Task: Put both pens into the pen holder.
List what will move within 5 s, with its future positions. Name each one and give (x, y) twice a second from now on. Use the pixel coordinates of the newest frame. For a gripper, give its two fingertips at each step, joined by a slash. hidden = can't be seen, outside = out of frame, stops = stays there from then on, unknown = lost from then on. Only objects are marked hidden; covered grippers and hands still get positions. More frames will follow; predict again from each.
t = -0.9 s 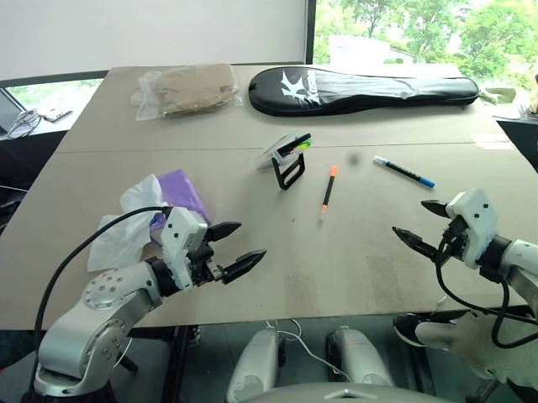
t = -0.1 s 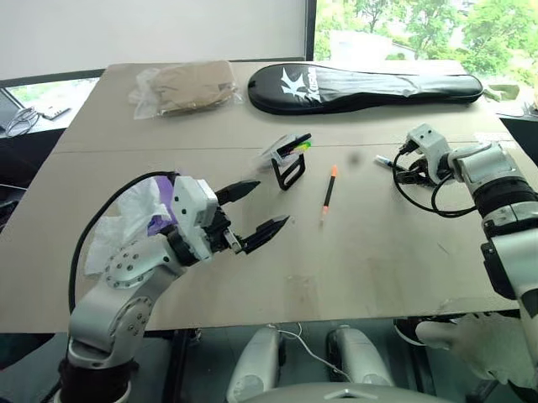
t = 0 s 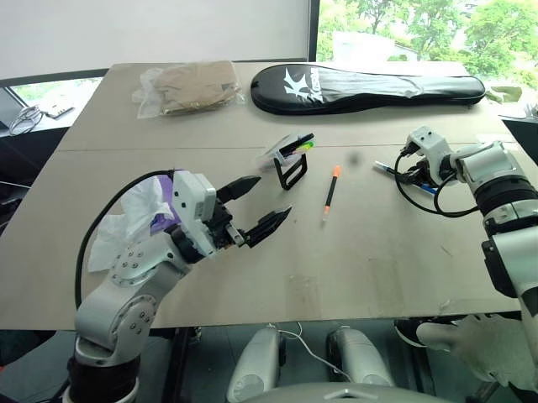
black pen with blue cap: (406, 177) (373, 187) (303, 186) (283, 160) hidden hidden hidden (282, 156) stops
black pen with orange cap: (329, 192) (329, 192) (329, 192) (329, 192) (329, 192) (329, 192) (329, 192) (330, 193) (338, 196) (327, 201) (313, 201)
left gripper: (261, 177)/(293, 207) (291, 172)/(314, 178) (306, 160)/(319, 162) (298, 133)/(303, 138) (314, 124)/(324, 129) (327, 123)/(343, 138) (340, 123)/(361, 152) (268, 186)/(287, 206) (266, 196)/(284, 216) (291, 181)/(306, 189) (311, 170)/(323, 172)
right gripper: (409, 172)/(401, 180) (371, 182)/(366, 187) (313, 188)/(306, 197) (342, 178)/(326, 196) (377, 172)/(355, 202) (384, 173)/(359, 205) (383, 176)/(357, 208) (351, 199)/(327, 214) (351, 205)/(341, 213) (343, 220)/(339, 226) (334, 225)/(328, 232)

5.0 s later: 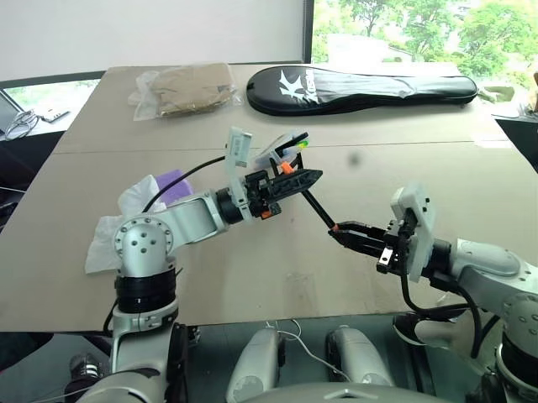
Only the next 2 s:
black pen with orange cap: (313, 201) (297, 110) hidden hidden (276, 159)
left gripper: (311, 170)/(323, 172) (316, 81)/(323, 91) (314, 124)/(317, 133) (311, 124)/(324, 144) (308, 123)/(331, 154)
right gripper: (334, 225)/(328, 232) (385, 186)/(362, 214) (379, 182)/(357, 212) (383, 183)/(360, 214) (388, 185)/(363, 215)

